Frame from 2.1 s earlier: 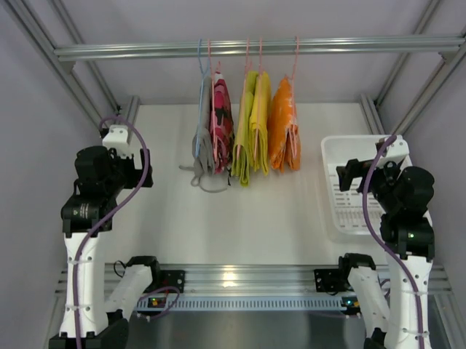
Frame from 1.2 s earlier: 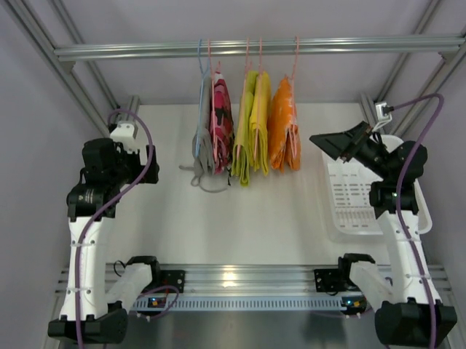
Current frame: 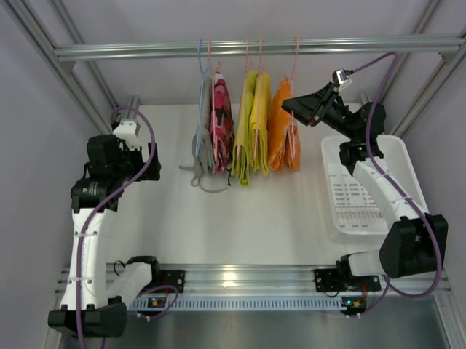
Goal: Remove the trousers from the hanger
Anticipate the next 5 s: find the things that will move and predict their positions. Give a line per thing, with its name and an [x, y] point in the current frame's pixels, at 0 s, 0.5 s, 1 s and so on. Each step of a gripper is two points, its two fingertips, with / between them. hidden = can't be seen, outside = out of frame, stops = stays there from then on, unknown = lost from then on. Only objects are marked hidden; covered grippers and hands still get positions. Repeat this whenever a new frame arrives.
orange tie-dye trousers: [283, 127] [283, 124] [281, 120] [283, 107] [286, 103] [288, 114] [289, 132] [290, 143] [288, 141] [285, 144] [283, 158]
pink wire hanger: [293, 102] [290, 101] [289, 99] [293, 92] [300, 99] [306, 120] [307, 138] [305, 145] [304, 145] [300, 147] [292, 151]
robot's left gripper: [131, 165]/[160, 166] [130, 164]/[159, 165] [129, 158]/[158, 159] [131, 151]/[160, 153] [144, 138]/[171, 144] [172, 119]/[187, 127] [246, 118]/[256, 125] [295, 123]/[306, 130] [312, 121]/[319, 123] [317, 125]/[318, 125] [308, 132]/[308, 132]
robot's right gripper: [283, 102]/[282, 105] [279, 105]/[279, 106] [279, 104]/[279, 104] [283, 98]/[283, 98] [287, 98]/[287, 99] [298, 126]/[297, 126] [296, 141]/[296, 141] [296, 148]/[296, 148] [294, 149]/[294, 149] [294, 149]/[294, 148] [314, 160]/[332, 146]

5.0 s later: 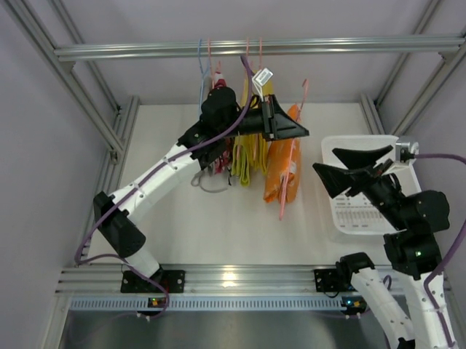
orange tie-dye trousers: [283, 159] [284, 135] [285, 134] [285, 131] [285, 131] [284, 129] [284, 128] [285, 127] [293, 131] [304, 132] [347, 123]
pink wire hanger: [292, 151] [295, 132] [298, 124] [299, 123] [299, 122] [302, 119] [302, 116] [302, 114] [301, 119] [293, 128] [288, 133]
robot's left gripper: [308, 131]/[308, 131] [310, 107]/[311, 107] [315, 103]/[315, 103] [315, 101]/[315, 101] [316, 100]/[316, 100] [318, 97]/[318, 96] [317, 93]/[318, 92] [316, 92]/[316, 91] [322, 99]/[323, 99] [300, 107]/[300, 106] [290, 123]/[290, 123]
robot's right gripper: [315, 162]/[333, 148] [304, 176]/[327, 165] [286, 174]/[309, 158] [292, 156]/[319, 146] [286, 156]/[312, 146] [285, 152]/[311, 141] [282, 151]/[308, 138] [287, 146]/[313, 138] [294, 139]/[304, 135] [312, 132]/[314, 132] [345, 100]/[347, 99]

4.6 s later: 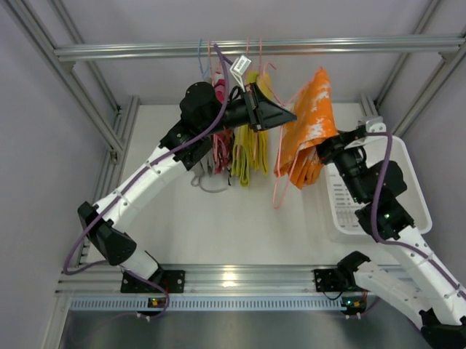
orange tie-dye trousers: [307, 131] [361, 120] [417, 136] [408, 177] [382, 190] [358, 187] stops
pink wire hanger: [288, 131] [288, 133] [288, 135] [286, 132] [283, 131] [284, 130] [303, 140] [312, 147] [309, 142] [312, 139] [313, 139]
robot's left gripper: [296, 116]/[296, 116] [288, 125]/[289, 125] [288, 129]/[288, 129] [285, 128]/[286, 128] [282, 125]/[282, 125] [283, 124]/[283, 124] [301, 134]/[302, 134] [312, 142]/[313, 142] [312, 138]/[313, 138] [315, 137]/[317, 138] [292, 134]/[323, 146]
robot's right gripper: [316, 125]/[318, 124] [360, 98]/[362, 97] [454, 123]/[458, 123] [424, 165]/[427, 166] [389, 176]/[392, 177] [355, 152]/[388, 158] [355, 165]/[386, 159] [309, 183]/[324, 170] [301, 171]/[315, 164] [301, 163]/[302, 163] [309, 164]/[309, 164]

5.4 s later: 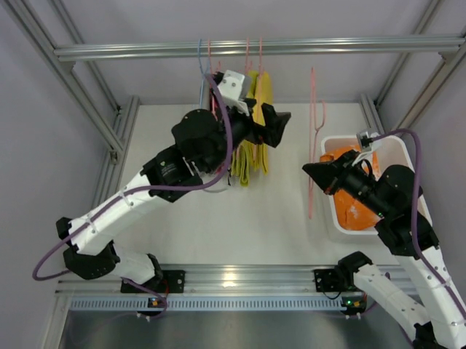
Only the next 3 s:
pink wire hanger: [313, 142] [301, 123] [294, 103] [291, 97] [293, 100] stops
robot's left gripper: [256, 101]/[289, 113] [179, 74]/[214, 81] [167, 93]/[200, 101] [170, 103]/[202, 110] [171, 115]/[202, 121] [134, 124]/[164, 120] [109, 151]/[142, 148]
robot's right gripper: [304, 164]/[305, 164] [298, 136]/[298, 136] [287, 112]/[287, 112] [284, 103]/[284, 103] [283, 114]/[299, 118] [309, 141]/[333, 135] [326, 156]/[355, 149]

